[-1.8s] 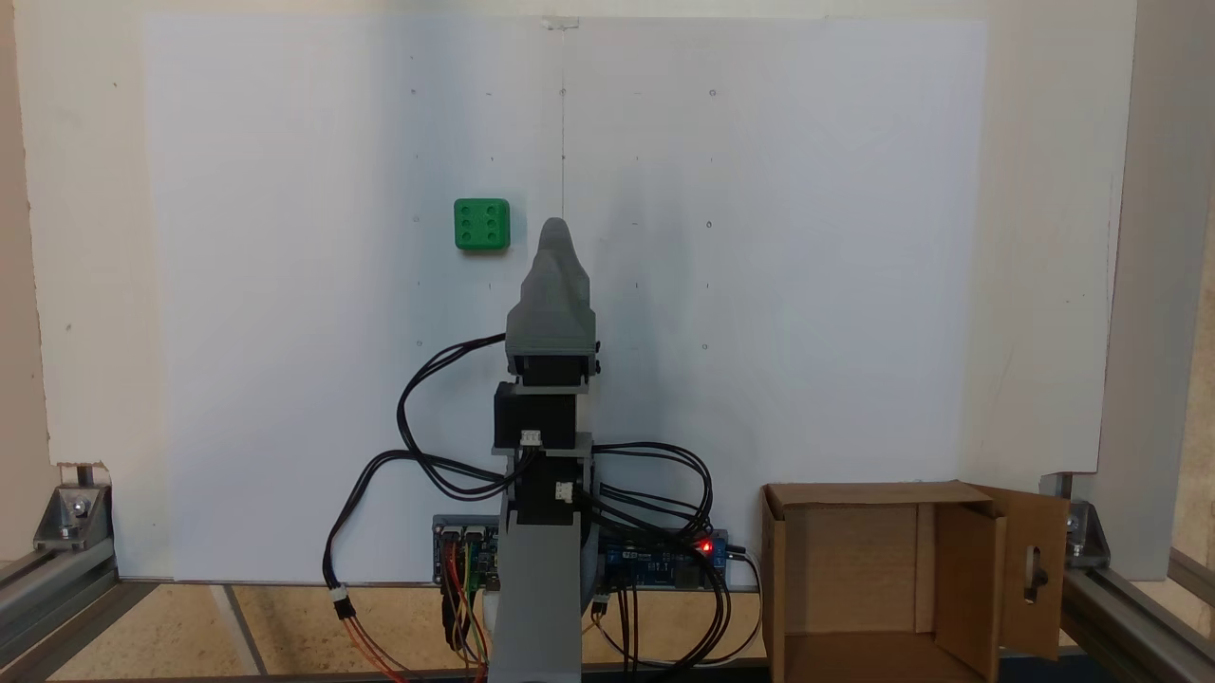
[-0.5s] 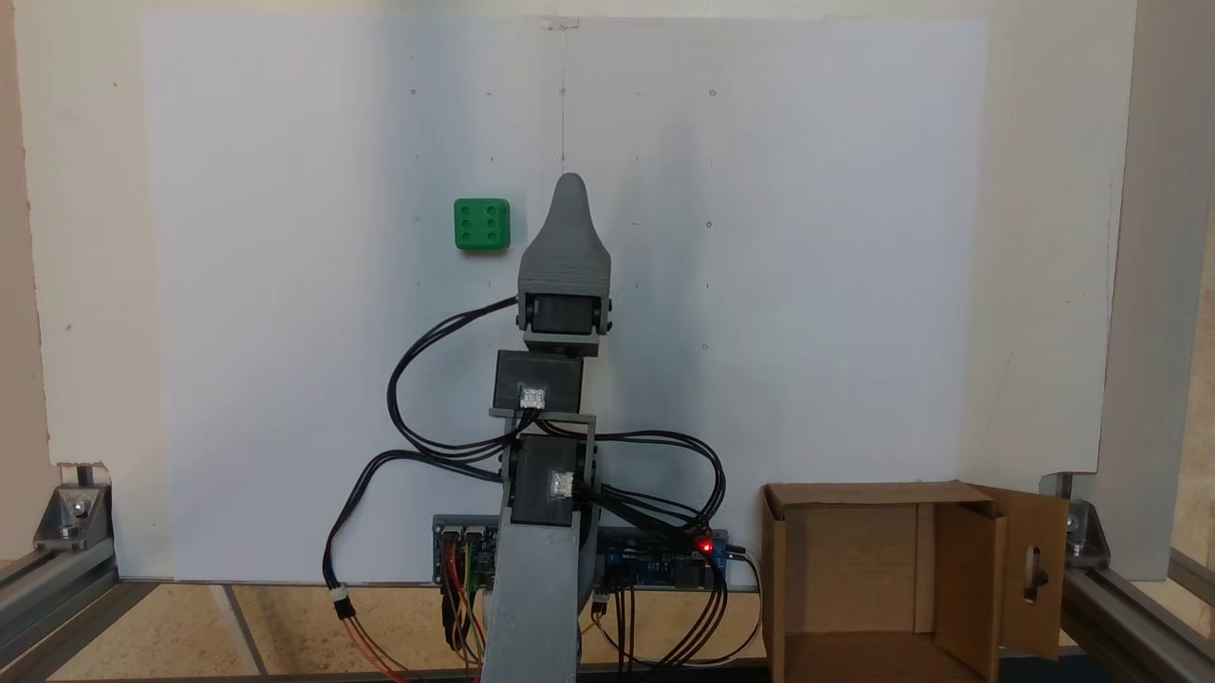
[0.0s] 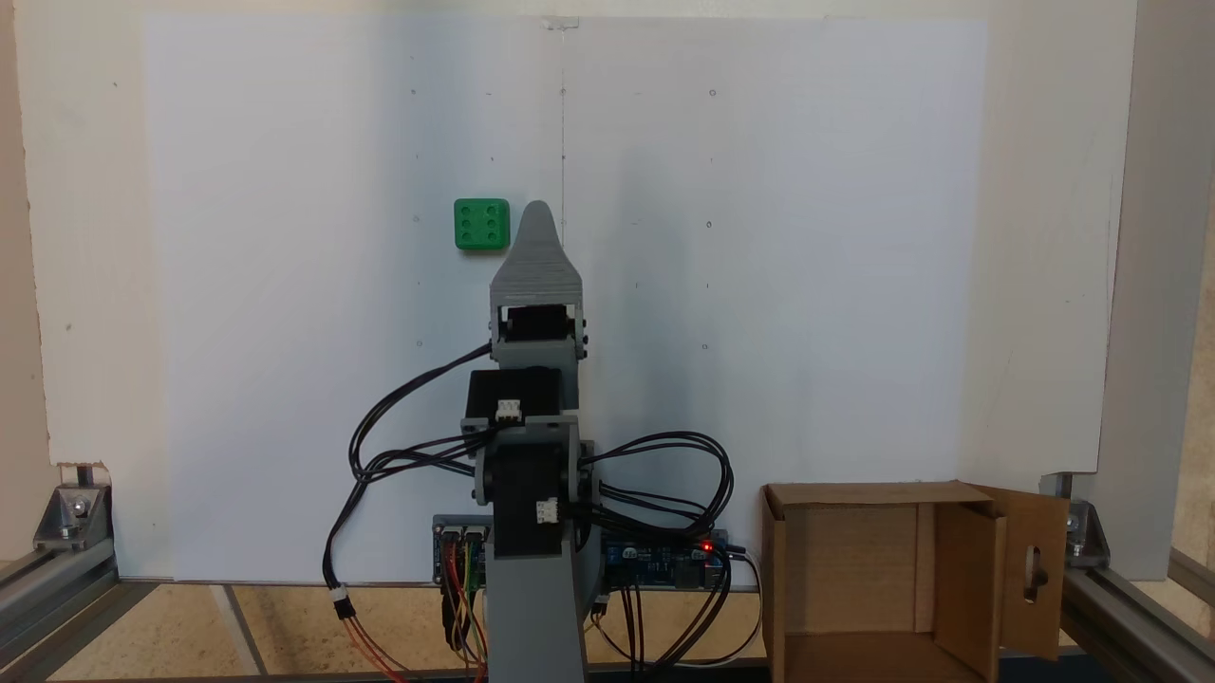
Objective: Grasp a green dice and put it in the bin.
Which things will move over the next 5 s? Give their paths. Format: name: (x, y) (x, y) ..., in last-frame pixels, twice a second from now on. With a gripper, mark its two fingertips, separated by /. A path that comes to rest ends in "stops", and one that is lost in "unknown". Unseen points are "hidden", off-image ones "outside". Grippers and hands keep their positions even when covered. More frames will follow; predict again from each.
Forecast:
gripper: (535, 195)/(538, 260) (514, 260)/(509, 340) (468, 217)/(463, 298) (476, 185)/(467, 265) (477, 180)/(467, 259) (475, 177)/(467, 255) (474, 174)/(468, 252) (477, 169)/(471, 245) (489, 176)/(482, 249) (493, 181)/(487, 252) (493, 194)/(488, 251)

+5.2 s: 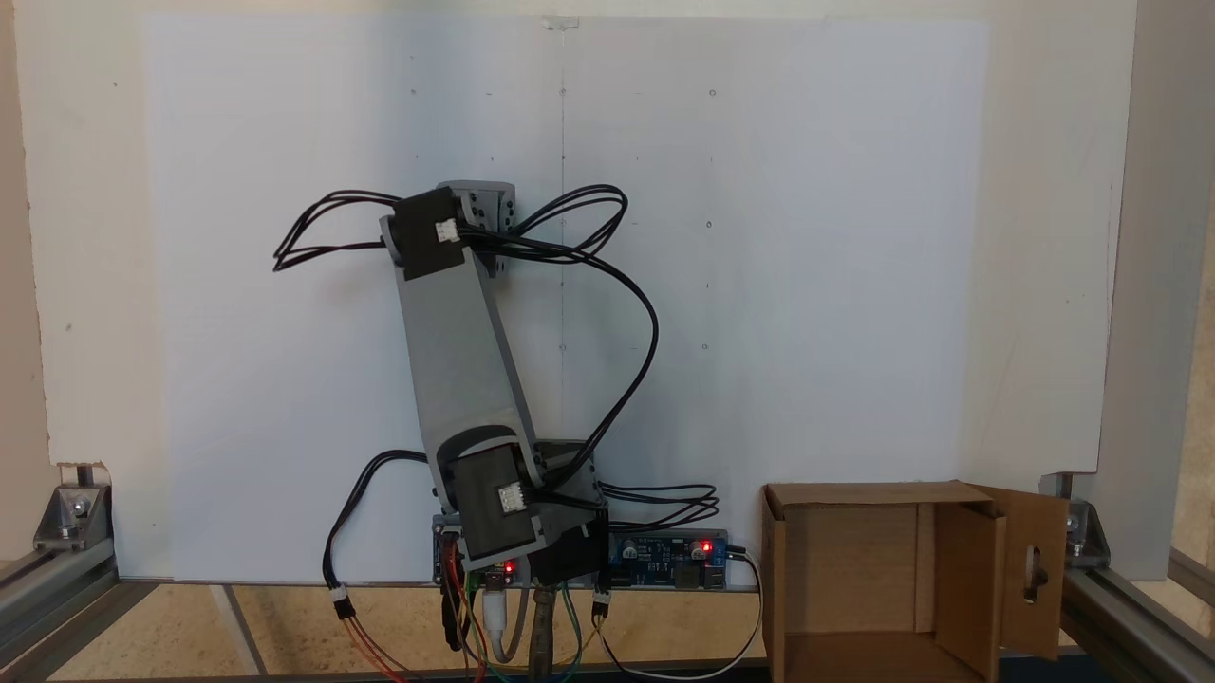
green dice: hidden hidden hidden (826, 431) (857, 515) (888, 555) (915, 544) hidden (886, 551) stops
gripper: (492, 212)/(489, 247) (507, 212)/(501, 250) (545, 233)/(532, 273) (810, 319)/(776, 345) (912, 521)/(869, 526) (927, 560)/(887, 563) (976, 557)/(893, 564) (1013, 382)/(914, 401) (750, 141)/(694, 208) (654, 123)/(625, 186) (637, 103)/(615, 147)

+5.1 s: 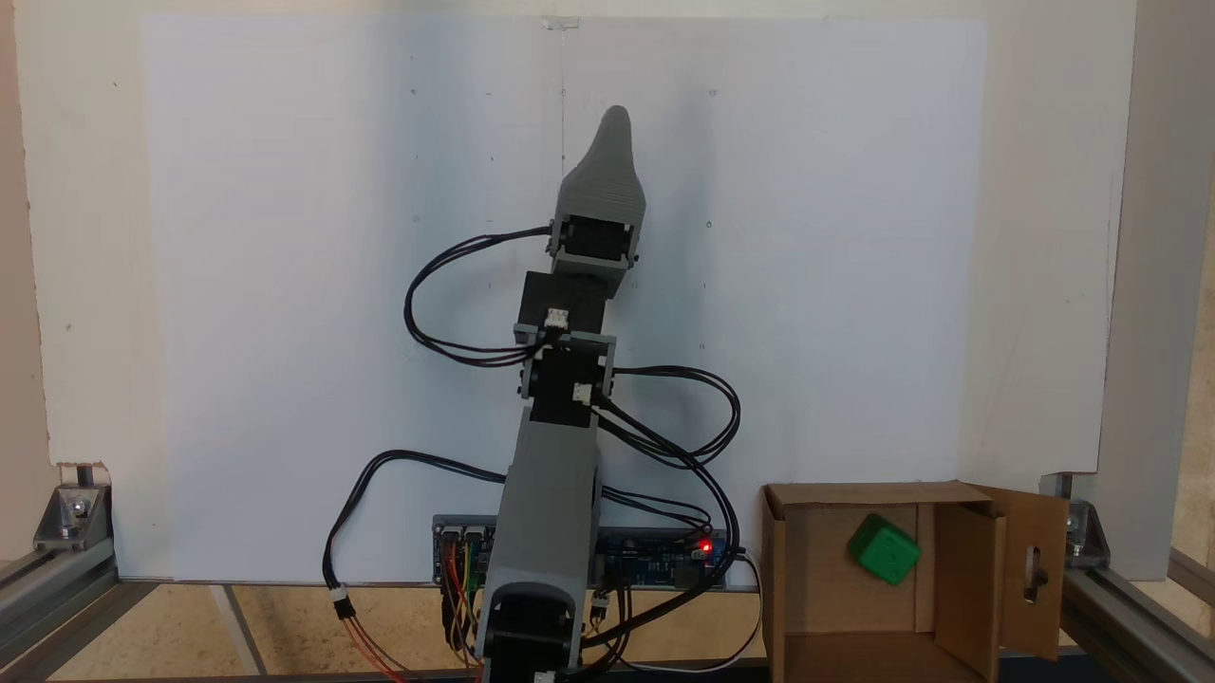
gripper: (616, 102)/(598, 142) (578, 186)/(568, 167) (573, 230)/(564, 202) (568, 246)/(559, 220) (566, 254)/(556, 230) (566, 254)/(556, 230) (566, 232)/(557, 220) (564, 231)/(556, 220) (560, 231)/(551, 220) (565, 242)/(556, 235) (565, 250)/(556, 241)

